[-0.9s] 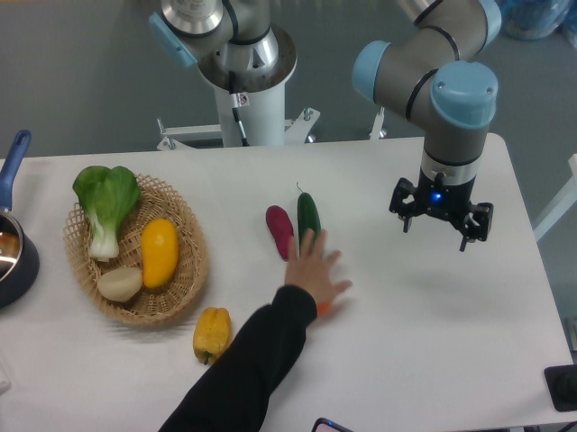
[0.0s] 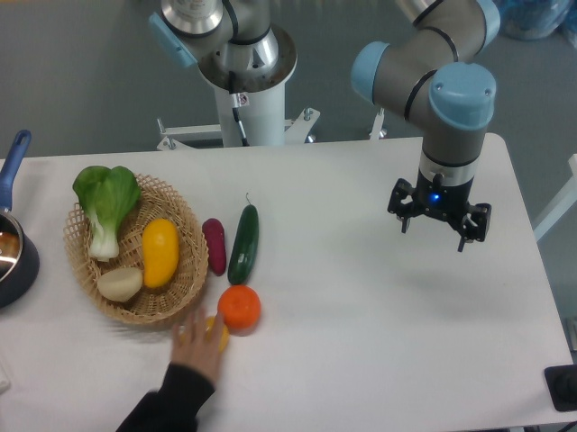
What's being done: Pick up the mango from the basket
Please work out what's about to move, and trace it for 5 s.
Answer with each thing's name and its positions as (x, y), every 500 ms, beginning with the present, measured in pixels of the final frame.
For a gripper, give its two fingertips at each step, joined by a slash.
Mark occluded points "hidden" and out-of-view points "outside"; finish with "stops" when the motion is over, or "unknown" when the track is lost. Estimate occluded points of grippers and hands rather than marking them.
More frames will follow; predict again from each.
yellow mango: (160, 253) (160, 253) (160, 253) (160, 253) (160, 253) (160, 253) (160, 253) (160, 252) (154, 250) (177, 266) (315, 272)
yellow bell pepper: (205, 337) (183, 346) (161, 356) (139, 365) stops
gripper: (468, 241)/(415, 225) (444, 246)/(391, 233) (340, 258)/(288, 251) (240, 262)/(188, 255) (191, 254)/(142, 244) (194, 253)/(149, 242) (189, 254)/(146, 244) (180, 260)/(160, 255) (173, 260)/(159, 257) (194, 271)/(178, 269) (328, 272)/(311, 273)

